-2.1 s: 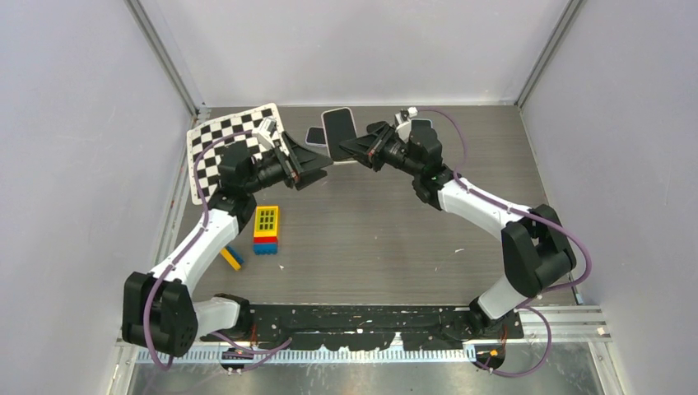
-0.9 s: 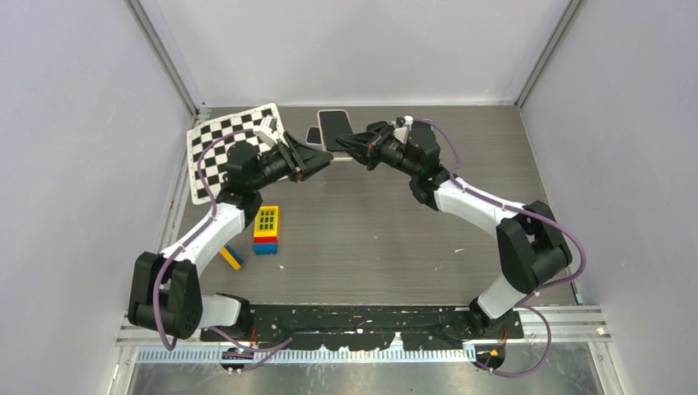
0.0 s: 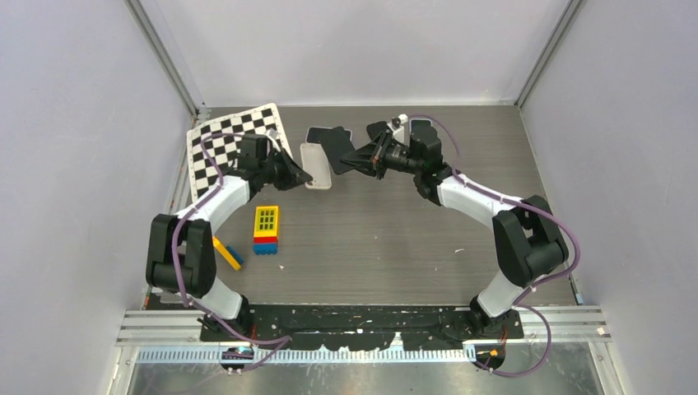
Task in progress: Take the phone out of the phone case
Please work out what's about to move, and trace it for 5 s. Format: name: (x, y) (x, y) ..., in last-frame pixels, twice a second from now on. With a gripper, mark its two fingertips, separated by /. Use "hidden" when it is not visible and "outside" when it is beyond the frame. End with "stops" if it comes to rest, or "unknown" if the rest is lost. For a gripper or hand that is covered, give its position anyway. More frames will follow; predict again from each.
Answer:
beige phone case: (315, 166) (307, 197) (298, 202) (283, 211) (273, 219) (268, 224) stops
black phone: (338, 150) (336, 195) (319, 192) (305, 197) (295, 208) (295, 212) stops
yellow, red and blue toy block: (266, 229) (266, 229) (264, 230) (260, 232) (254, 238) (250, 243) stops
robot's left gripper: (309, 179)/(310, 178) (291, 210)/(304, 203) (276, 206)/(299, 194) (272, 198)/(297, 186) (266, 198)/(292, 185) (259, 199)/(285, 186) (250, 195)/(278, 182) (252, 193)/(279, 179) (264, 186)/(292, 174) stops
robot's right gripper: (342, 160)/(342, 161) (340, 203)/(342, 204) (321, 204)/(322, 204) (313, 204)/(315, 205) (310, 210)/(311, 210) (294, 218)/(311, 219) (304, 218)/(316, 217) (300, 212)/(319, 211) (376, 155)/(403, 155) (378, 158)/(404, 154) (378, 154)/(403, 149)

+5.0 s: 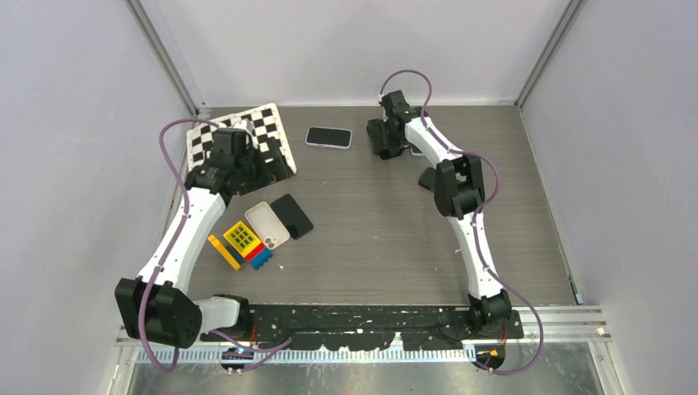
purple-edged phone: (384, 140) (387, 155) (380, 211) (380, 214) (375, 209) (358, 193) (341, 177) (330, 178) (319, 184) (311, 186) (308, 182)
black phone case: (384, 140) (387, 155) (380, 211) (380, 214) (375, 209) (358, 193) (341, 177) (330, 178) (319, 184) (311, 186) (308, 182)
robot's left gripper: (262, 183)/(291, 171) (263, 184)/(291, 172) (269, 192)/(295, 179) (269, 191)/(295, 178) (263, 187)/(291, 175) (273, 185)/(299, 173) (291, 173)/(310, 159) (303, 168)/(318, 154) (305, 171)/(313, 161) (308, 175)/(314, 167) (307, 174)/(309, 173)
robot's right gripper: (377, 154)/(403, 149) (379, 167)/(400, 164) (373, 222)/(397, 216) (370, 221)/(398, 214) (369, 217)/(392, 211) (357, 199)/(379, 197) (333, 180)/(354, 178) (314, 179)/(335, 175) (302, 196)/(324, 190) (302, 197)/(322, 190) (304, 193)/(328, 186)

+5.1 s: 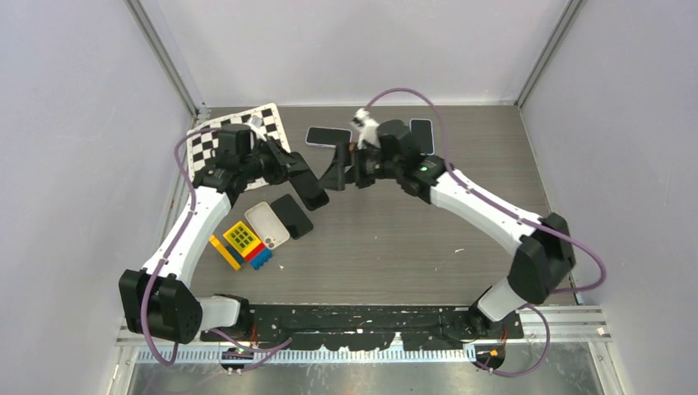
purple-edged phone: (306, 181) (309, 134) (305, 125) (309, 121) (312, 121) (312, 124) (309, 124) (309, 128) (312, 135) stops
black phone case: (306, 181) (309, 134) (305, 125) (309, 121) (312, 121) (312, 124) (309, 124) (309, 128) (312, 135) stops
robot's left gripper: (304, 168)/(306, 166) (311, 113)/(312, 113) (301, 106)/(302, 104) (304, 102)/(304, 100) (309, 106)/(308, 103) (309, 106)/(309, 104) (307, 106)/(307, 104) (305, 108)/(304, 105) (306, 124)/(305, 121) (312, 129)/(311, 126) (314, 115)/(313, 114)
robot's right gripper: (320, 182)/(342, 178) (339, 147)/(346, 150) (326, 156)/(328, 159) (312, 156)/(313, 157) (316, 161)/(316, 161) (317, 174)/(324, 163) (316, 160)/(318, 157) (315, 157)/(317, 155) (317, 160)/(319, 157) (346, 152)/(360, 147) (358, 158)/(359, 147)

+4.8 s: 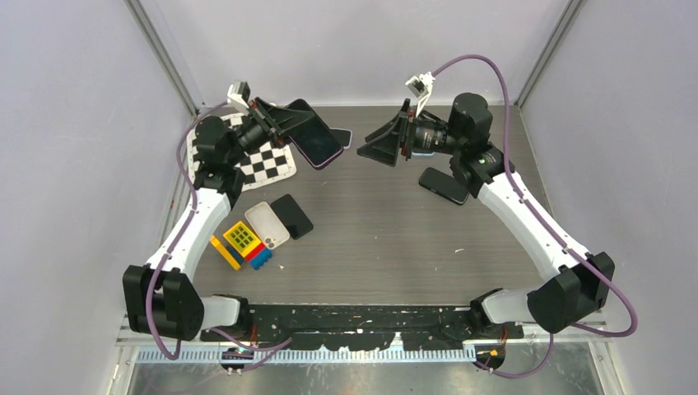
purple-edged phone: (314, 134) (310, 139) (309, 142) (307, 140) (307, 140) (309, 141) (309, 143) (309, 145) (304, 140) (302, 133) (306, 116)
black phone case: (314, 134) (310, 139) (309, 142) (307, 140) (307, 140) (309, 142) (309, 144) (309, 146) (304, 142) (302, 136) (306, 118)
robot's left gripper: (313, 115)/(312, 113) (313, 119)/(313, 118) (311, 120)/(311, 120) (309, 119)/(309, 119) (307, 118)/(307, 117) (306, 117)/(306, 116) (304, 135)/(303, 132) (304, 132)/(302, 129) (301, 128)/(299, 125) (297, 121)/(296, 119) (308, 98)/(308, 96)
robot's right gripper: (358, 151)/(365, 139) (349, 165)/(349, 159) (340, 165)/(340, 161) (338, 160)/(338, 160) (344, 155)/(344, 155) (341, 168)/(348, 166) (338, 165)/(338, 164) (327, 148)/(327, 147) (323, 146)/(323, 145) (322, 141)/(323, 142) (319, 131)/(321, 134)

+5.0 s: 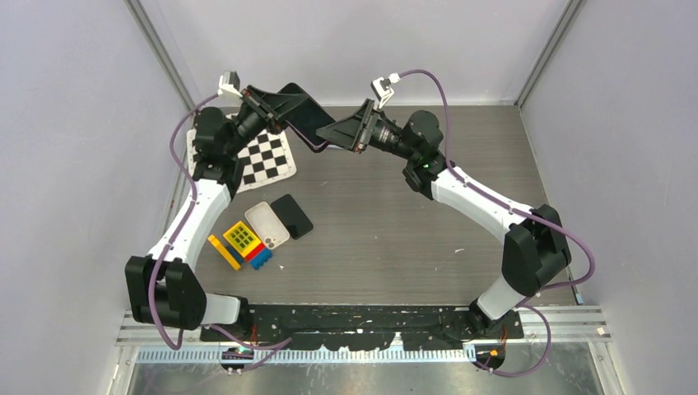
purple-edged phone: (306, 116) (308, 124) (303, 127) (311, 110) (319, 100) (322, 96) (317, 99) (316, 112) (345, 147) (349, 176) (347, 184)
black phone case: (306, 118) (308, 124) (303, 127) (311, 111) (319, 101) (322, 97) (312, 104) (297, 129) (317, 189) (323, 192) (324, 195)
robot's left gripper: (308, 98)/(307, 96) (315, 107)/(315, 105) (311, 111)/(313, 108) (310, 135)/(317, 127) (314, 136)/(316, 132) (317, 129)/(318, 123) (313, 125)/(314, 124) (295, 141)/(297, 140) (317, 199)/(318, 198) (318, 207)/(329, 194) (311, 212)/(328, 194)
robot's right gripper: (319, 131)/(321, 133) (314, 142)/(315, 143) (311, 144)/(311, 145) (321, 124)/(321, 125) (325, 117)/(325, 118) (326, 113)/(325, 115) (321, 115)/(321, 116) (322, 125)/(322, 126) (348, 161)/(349, 162) (351, 187)/(352, 188) (351, 196)/(352, 196)

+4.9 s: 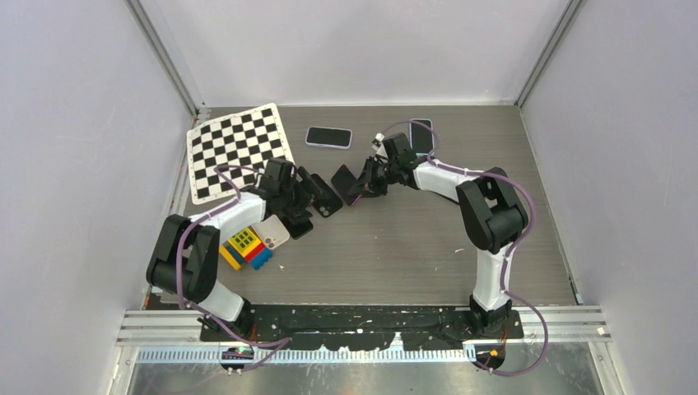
black phone in dark case: (444, 185) (444, 185) (444, 185) (444, 185) (444, 185) (444, 185) (444, 185) (443, 187) (430, 194) (426, 192) (421, 188)
robot's right gripper: (350, 195)/(352, 196) (351, 190)/(352, 191) (344, 193)/(347, 194) (338, 191)/(353, 194) (352, 192)/(373, 191) (419, 170)/(446, 174) (455, 173)/(478, 188) (446, 172)/(467, 186) (417, 207)/(439, 215) (414, 205)/(440, 215) (408, 194)/(434, 204)

